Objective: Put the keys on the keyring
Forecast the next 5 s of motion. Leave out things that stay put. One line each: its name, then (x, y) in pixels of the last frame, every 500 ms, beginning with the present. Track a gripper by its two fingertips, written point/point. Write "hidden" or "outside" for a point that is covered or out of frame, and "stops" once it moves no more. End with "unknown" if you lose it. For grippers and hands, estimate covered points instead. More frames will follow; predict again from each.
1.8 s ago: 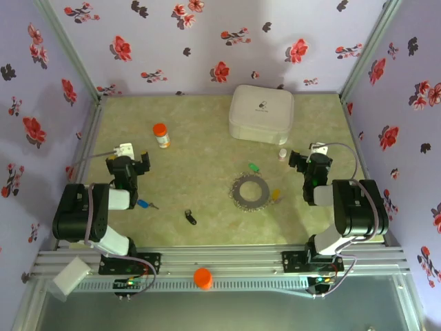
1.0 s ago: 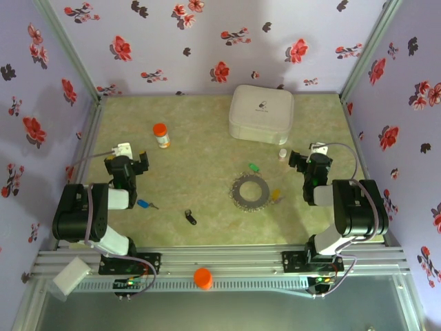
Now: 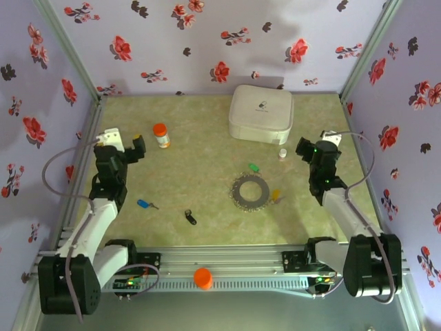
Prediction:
robot's left gripper: (109, 141)/(136, 136) (166, 157)/(190, 161) (192, 183)/(215, 188) (196, 185)/(219, 188) (196, 184)/(219, 187) (195, 183)/(217, 187) (194, 181)/(217, 184) stops
robot's right gripper: (307, 140)/(328, 148) (286, 170)/(303, 177) (267, 199)/(274, 201) (258, 206)/(263, 208) (256, 207)/(259, 209) (253, 207)/(256, 208) (251, 207)/(254, 208) (249, 204)/(253, 205) (267, 205)/(270, 207) (264, 206)/(267, 208) (263, 206)/(266, 207)

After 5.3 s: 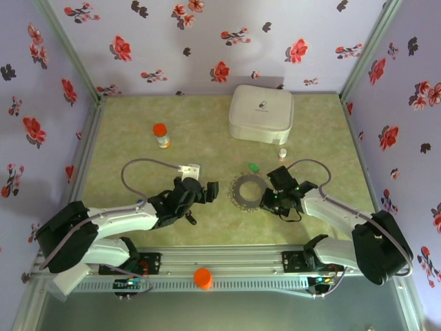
metal keyring disc with green and yellow keys: (249, 192) (249, 192) (249, 191) (248, 189) (247, 189) (246, 189) (245, 189) (245, 189) (245, 180) (242, 183) (234, 188)
robot's left gripper: (192, 179)/(214, 182) (191, 179)/(214, 183) (191, 179)/(214, 183) (191, 180)/(214, 183) (191, 181)/(213, 185) (191, 181)/(214, 185) (191, 181)/(214, 184) (191, 180)/(214, 183) (187, 167)/(210, 175) (198, 149)/(207, 158) (212, 164)/(214, 168)
robot's right gripper: (263, 206)/(266, 207) (263, 206)/(265, 207) (263, 206)/(264, 206) (263, 202)/(263, 202) (260, 202)/(260, 202) (259, 203)/(260, 203) (256, 202)/(259, 202) (257, 202)/(257, 202) (257, 183)/(257, 183) (242, 166)/(242, 166) (229, 175)/(229, 175)

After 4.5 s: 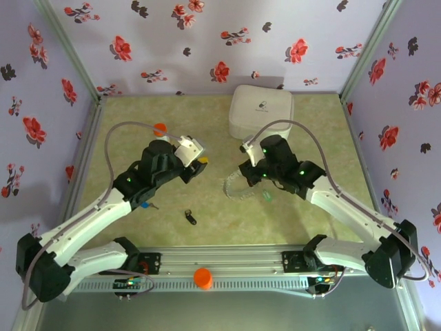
metal keyring disc with green and yellow keys: (242, 183) (234, 188) (225, 193) (222, 194) (222, 194) (222, 194) (221, 193) (224, 195) stops
robot's left gripper: (199, 150)/(206, 158) (213, 166)/(214, 170) (221, 182)/(221, 185) (221, 182)/(221, 187) (222, 182)/(222, 185) (222, 183)/(222, 184) (220, 182)/(220, 182) (220, 181)/(220, 182) (222, 182)/(223, 183) (224, 186)/(224, 187) (226, 189)/(226, 189)
robot's right gripper: (240, 166)/(241, 166) (229, 176)/(229, 176) (224, 177)/(224, 177) (223, 179)/(223, 179) (223, 182)/(223, 182) (231, 184)/(233, 176) (232, 192)/(235, 182) (228, 197)/(229, 188) (229, 191)/(231, 185) (228, 190)/(229, 184) (227, 188)/(228, 188)

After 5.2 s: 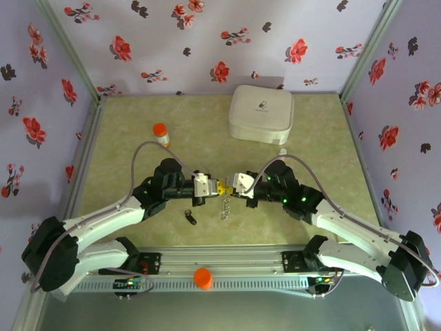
metal keyring disc with green and yellow keys: (226, 198) (226, 199) (209, 183) (181, 170) (181, 170) (182, 171) (183, 171) (188, 174) (193, 177) (193, 177) (189, 175)
key with black tag: (190, 217) (190, 217) (190, 217) (190, 217) hidden hidden hidden hidden hidden (231, 221) hidden
robot's left gripper: (226, 189)/(226, 189) (226, 189)/(226, 189) (204, 172)/(204, 172) (176, 160)/(176, 161) (171, 159)/(171, 159) (170, 158)/(170, 159) (178, 160)/(179, 160) (196, 170)/(197, 170) (194, 166)/(194, 166) (190, 165)/(191, 166) (184, 166)/(184, 166)
robot's right gripper: (227, 188)/(227, 188) (227, 191)/(228, 186) (232, 184)/(237, 174) (206, 225)/(210, 213) (185, 222)/(190, 210) (189, 218)/(190, 215) (217, 219)/(217, 219) (237, 209)/(237, 209) (228, 218)/(234, 214) (230, 212)/(236, 206) (226, 218)/(231, 211)

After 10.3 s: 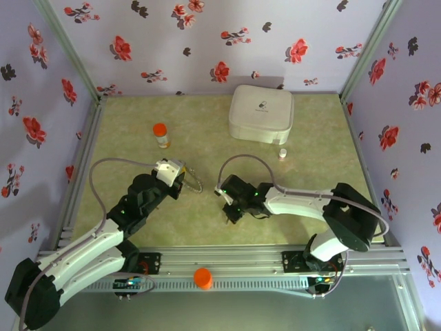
metal keyring disc with green and yellow keys: (188, 177) (198, 183) (205, 191) (212, 199) (212, 197) (212, 196) (212, 196) stops
key with black tag: (231, 219) (232, 199) hidden hidden hidden (216, 192) (215, 191) (214, 189) (212, 188) (214, 190) (216, 192)
robot's left gripper: (183, 167)/(184, 167) (193, 174)/(193, 174) (203, 181)/(203, 181) (208, 187)/(208, 187) (208, 185)/(208, 185) (208, 186)/(208, 187) (208, 187)/(208, 187) (208, 187)/(208, 188) (208, 188)/(208, 188) (208, 187)/(208, 188) (215, 191)/(215, 191)
robot's right gripper: (229, 209)/(229, 209) (231, 193)/(231, 193) (223, 188)/(223, 188) (219, 186)/(219, 186) (216, 187)/(216, 187) (215, 185)/(215, 185) (214, 187)/(214, 187) (213, 185)/(213, 185) (214, 184)/(214, 184) (219, 184)/(223, 178) (223, 195)/(225, 187)

